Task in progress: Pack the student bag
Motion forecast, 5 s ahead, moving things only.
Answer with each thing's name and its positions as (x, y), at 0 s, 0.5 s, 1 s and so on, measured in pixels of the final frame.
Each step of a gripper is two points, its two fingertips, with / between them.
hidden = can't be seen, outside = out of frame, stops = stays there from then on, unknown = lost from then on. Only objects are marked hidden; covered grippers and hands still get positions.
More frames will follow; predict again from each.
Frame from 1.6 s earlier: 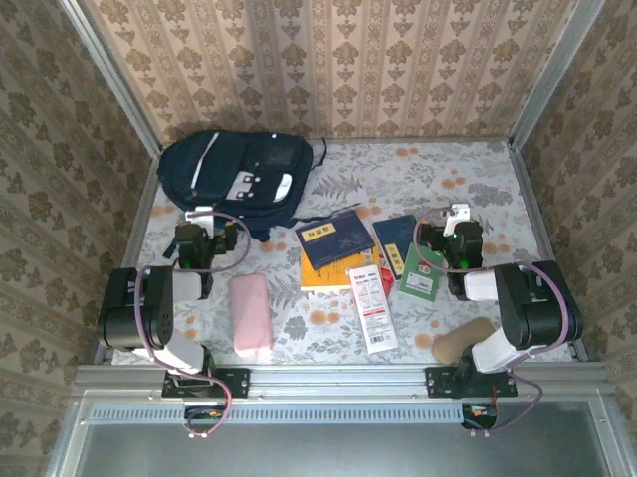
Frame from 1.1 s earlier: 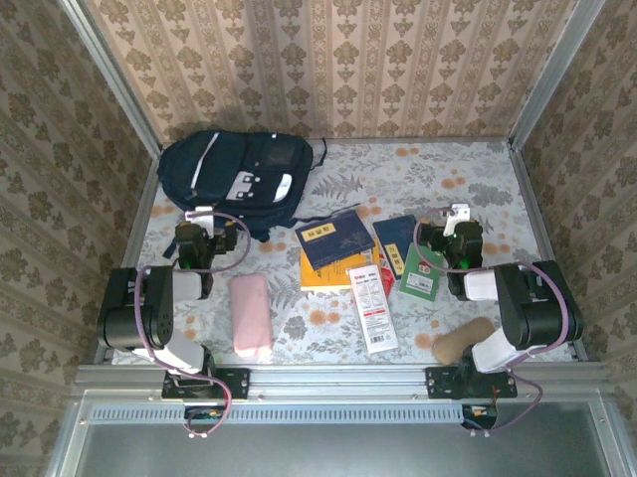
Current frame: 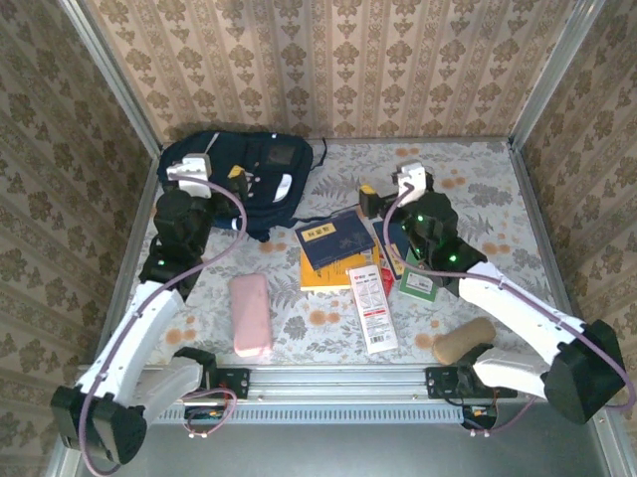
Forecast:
navy backpack: (236, 181) (236, 181) (236, 181) (258, 174) (280, 166) (300, 166) (316, 176) (332, 187) stops
left gripper: (177, 169)/(237, 170) (183, 209)/(231, 204) (189, 248)/(225, 238) (192, 251)/(225, 238) (195, 255)/(225, 237) (205, 251)/(230, 236) (223, 238)/(241, 236) (242, 225)/(253, 236) (244, 220)/(253, 233) (252, 219)/(260, 233) (289, 215)/(293, 233)
right gripper: (365, 188)/(423, 177) (317, 192)/(357, 194) (269, 196)/(291, 212) (298, 179)/(312, 191) (328, 162)/(334, 171) (338, 156)/(342, 164) (321, 165)/(327, 177) (304, 175)/(313, 190) (292, 175)/(302, 189) (296, 181)/(300, 189) (300, 159)/(304, 165)

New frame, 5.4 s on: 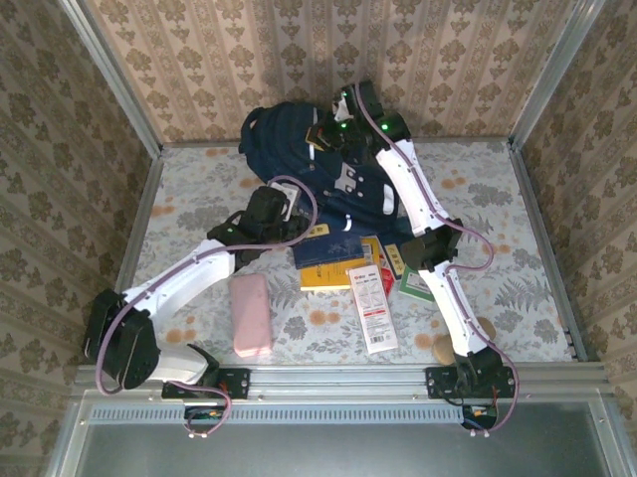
navy backpack: (325, 173) (326, 180) (326, 181) (326, 182) (327, 183) (327, 185) (327, 186) (327, 187) (327, 188) (329, 192) (332, 197)
left gripper: (302, 214)/(307, 232) (306, 218)/(311, 235) (316, 225)/(320, 234) (319, 228)/(322, 234) (321, 230)/(323, 235) (322, 232)/(324, 236) (321, 233)/(323, 237) (319, 233)/(321, 238) (316, 233)/(318, 238) (305, 233)/(306, 240) (288, 231)/(288, 243)
right gripper: (307, 137)/(310, 143) (309, 149)/(312, 155) (308, 150)/(311, 156) (307, 152)/(310, 158) (307, 153)/(310, 159) (307, 155)/(310, 161) (308, 157)/(311, 163) (308, 159)/(311, 165) (308, 161)/(311, 167) (309, 164)/(312, 171) (311, 168)/(314, 175)

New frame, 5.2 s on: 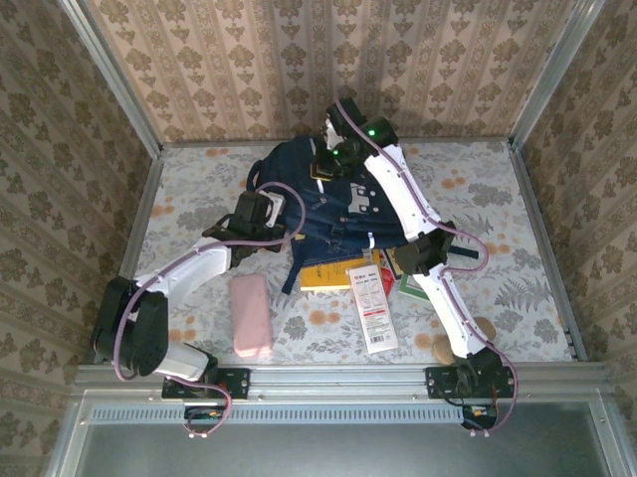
navy backpack: (333, 199) (338, 204) (338, 204) (338, 204) (338, 204) (340, 203) (344, 204) (347, 205) (349, 205) (351, 203) (353, 201)
left gripper: (281, 231)/(281, 244) (274, 234)/(273, 248) (279, 237)/(276, 252) (281, 236)/(276, 252) (286, 234)/(278, 251) (289, 230)/(280, 246) (293, 233)/(286, 247) (299, 238)/(293, 251) stops
right gripper: (312, 170)/(315, 177) (313, 169)/(318, 184) (338, 171)/(348, 186) (377, 189)/(384, 206) (389, 197)/(393, 216) (387, 195)/(391, 215) (376, 199)/(376, 220) (356, 215)/(358, 238) (335, 235)/(344, 260) (332, 238)/(339, 252) (338, 236)/(342, 245)

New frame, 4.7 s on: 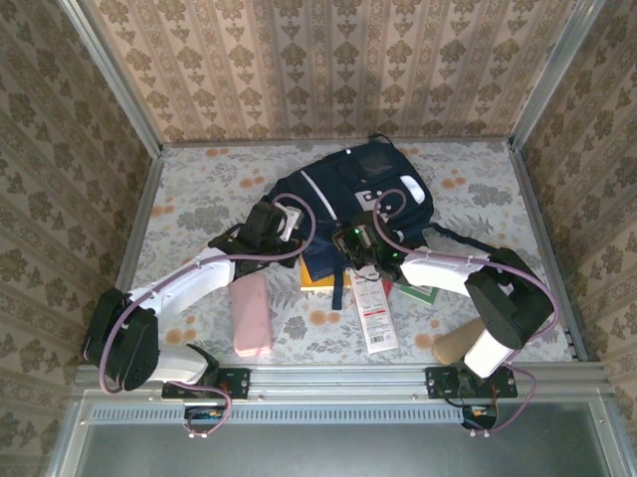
navy backpack: (351, 202) (354, 200) (361, 195) (363, 200) (371, 205) (378, 210) (379, 212) (379, 212) (380, 213) stops
navy notebook with yellow label: (336, 252) (336, 252) (351, 257) (363, 261) (379, 266) (390, 270) (392, 271) (392, 271) (393, 272) stops
yellow book: (339, 265) (340, 265) (355, 268) (367, 270) (383, 275) (395, 280) (398, 281) stops
dark blue notebook with yellow label: (403, 245) (406, 245) (417, 247) (427, 249) (442, 249) (451, 248) (452, 247) stops
green notebook: (423, 274) (423, 274) (437, 277) (448, 277) (464, 276) (474, 273) stops
long white package: (373, 309) (373, 309) (382, 312) (389, 316) (398, 320) (406, 324) (408, 325) stops
small red box: (378, 281) (379, 282) (391, 288) (402, 292) (418, 296) (431, 297) (434, 297) stops
left gripper: (303, 242)/(299, 253) (298, 238)/(295, 248) (290, 233)/(288, 241) (293, 236)/(291, 243) (304, 240)/(302, 246) (313, 242)/(311, 248) (315, 242)/(313, 248) (314, 242)/(312, 248) (313, 239)/(311, 245) (311, 236)/(309, 243) (320, 234)/(321, 246)
right gripper: (333, 236)/(339, 246) (340, 236)/(344, 243) (352, 226)/(356, 232) (364, 224)/(368, 231) (359, 225)/(362, 237) (342, 227)/(349, 243) (337, 231)/(339, 249) (339, 235)/(333, 255) (344, 236)/(339, 250) (348, 236)/(346, 246) (352, 239)/(351, 245)

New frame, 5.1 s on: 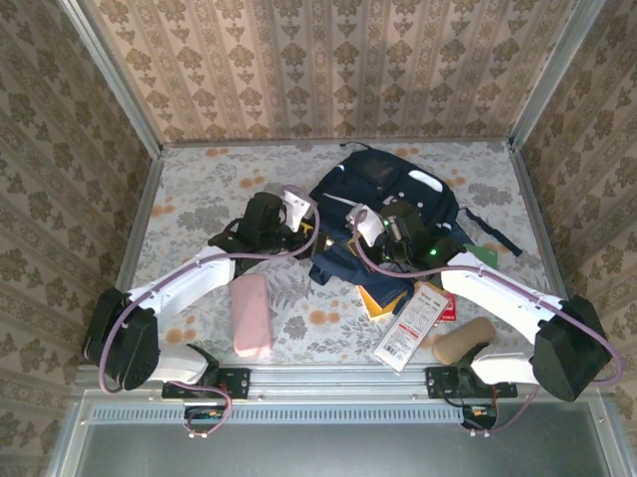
navy backpack: (383, 218) (383, 219) (383, 219) (383, 219) (382, 219) (381, 218) (380, 218) (375, 221) (364, 225) (346, 226) (339, 228)
navy notebook with yellow label: (396, 276) (397, 277) (397, 277) (397, 277) (397, 277) (397, 277) (397, 277) (397, 278) (394, 279) (382, 279) (381, 276)
left gripper: (322, 234)/(324, 246) (332, 241)/(332, 255) (337, 237)/(335, 245) (336, 238)/(334, 243) (321, 234)/(320, 238) (320, 229)/(318, 235) (315, 226)/(315, 232) (305, 222)/(306, 229) (291, 220)/(291, 226) (272, 219)/(273, 225) (268, 230)/(269, 236)
right gripper: (352, 240)/(351, 245) (353, 240)/(352, 245) (354, 238)/(353, 244) (354, 238)/(353, 244) (352, 237)/(351, 243) (349, 240)/(349, 246) (347, 242)/(347, 248) (343, 246)/(344, 252) (349, 249)/(350, 260) (385, 226)/(388, 254) (380, 241)/(385, 260)

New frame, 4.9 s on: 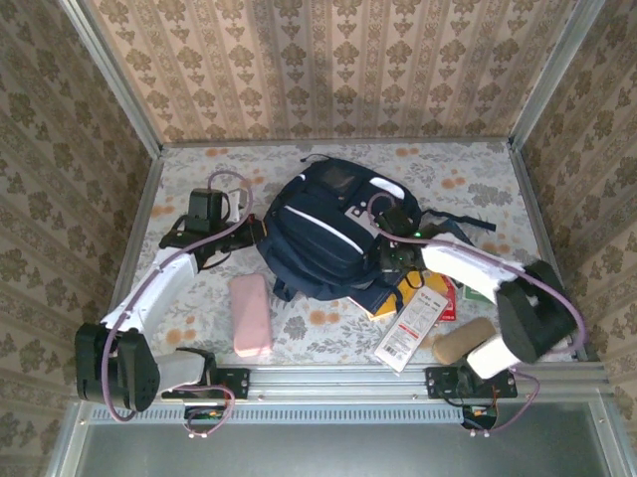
navy backpack: (339, 230) (335, 220) (333, 214) (335, 213) (340, 211) (344, 210) (348, 211) (325, 211) (284, 211) (267, 204) (267, 204)
navy notebook with yellow label: (379, 280) (386, 260) (394, 248) (402, 247) (403, 247) (404, 247) (400, 247) (401, 249) (406, 252) stops
yellow book: (399, 284) (400, 272) (403, 263) (410, 259) (412, 259) (413, 259) (412, 259) stops
left gripper: (264, 227)/(266, 233) (284, 241)/(284, 247) (302, 252)/(302, 258) (313, 254)/(313, 260) (307, 246)/(307, 252) (302, 238)/(301, 244) (287, 216)/(286, 222) (265, 201)/(266, 213) (238, 189)/(243, 212) (256, 233)/(261, 250) (225, 294)/(269, 291)
right gripper: (381, 248)/(386, 267) (376, 214)/(381, 232) (364, 210)/(373, 232) (347, 241)/(362, 269) (356, 230)/(366, 248) (364, 220)/(369, 228) (361, 212)/(366, 218) (333, 204)/(337, 211) (289, 197)/(291, 204) (297, 207)/(302, 225) (329, 236)/(335, 256)

